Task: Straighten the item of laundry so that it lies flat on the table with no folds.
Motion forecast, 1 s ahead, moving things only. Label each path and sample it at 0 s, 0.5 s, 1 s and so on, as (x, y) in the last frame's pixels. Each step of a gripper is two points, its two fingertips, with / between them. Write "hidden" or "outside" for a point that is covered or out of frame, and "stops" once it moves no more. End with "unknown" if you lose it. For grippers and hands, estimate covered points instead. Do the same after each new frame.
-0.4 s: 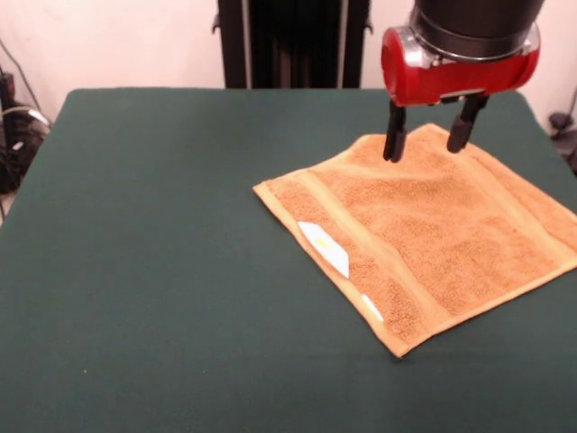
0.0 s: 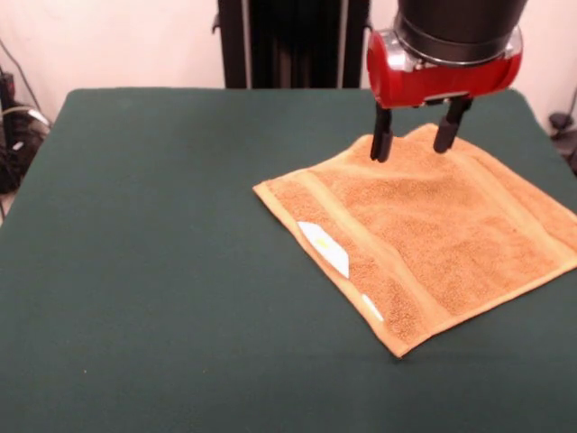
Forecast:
gripper: (441, 153)/(396, 159) (410, 155)/(367, 161) (376, 151)/(336, 155)

